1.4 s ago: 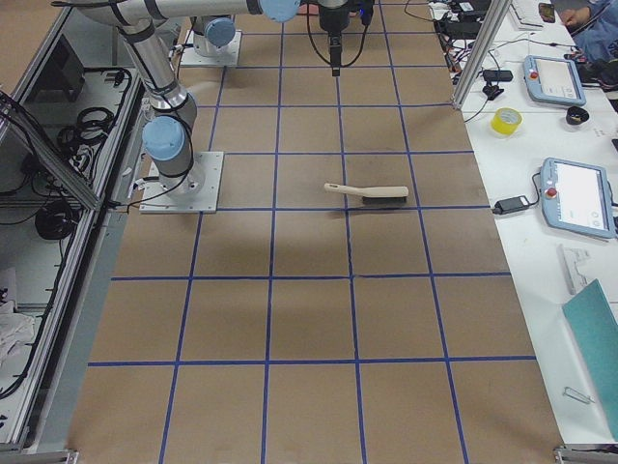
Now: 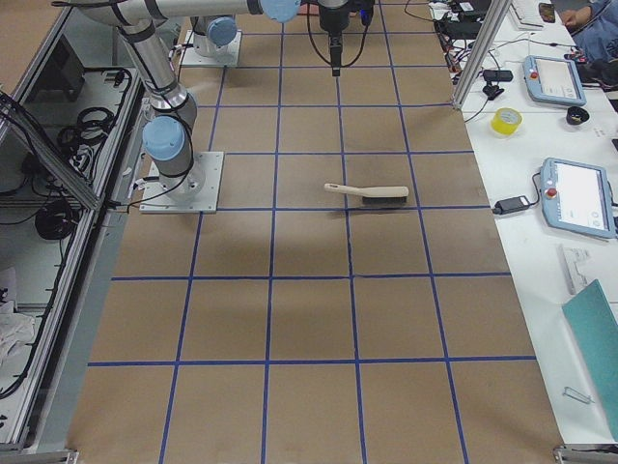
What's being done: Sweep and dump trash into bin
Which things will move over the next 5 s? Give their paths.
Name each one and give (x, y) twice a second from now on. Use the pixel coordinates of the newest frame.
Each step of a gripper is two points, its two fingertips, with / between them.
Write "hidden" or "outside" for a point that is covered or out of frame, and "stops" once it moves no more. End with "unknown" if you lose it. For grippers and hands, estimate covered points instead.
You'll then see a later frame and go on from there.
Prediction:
beige dustpan: hidden hidden hidden hidden hidden (376, 7) (373, 30) (370, 49) (366, 56) stops
robot's left gripper: outside outside outside outside outside outside (371, 9)/(364, 10) (369, 27)/(362, 27) (366, 34)/(359, 33) (365, 33)/(358, 32) (374, 22)/(355, 23)

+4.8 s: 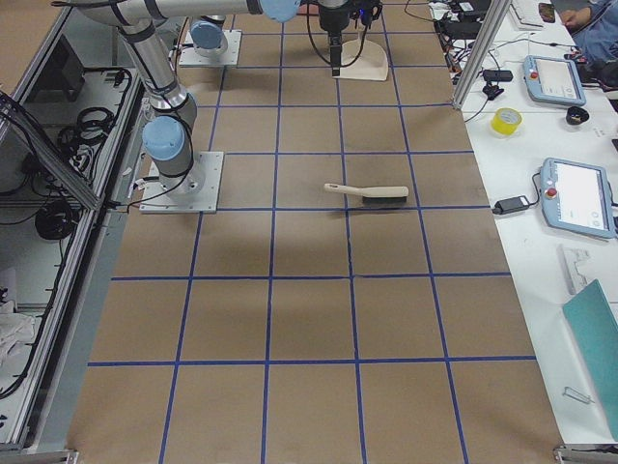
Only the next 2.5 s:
robot's left gripper: (368, 30)/(356, 30) (374, 14)/(355, 16) outside/(352, 6) outside outside outside

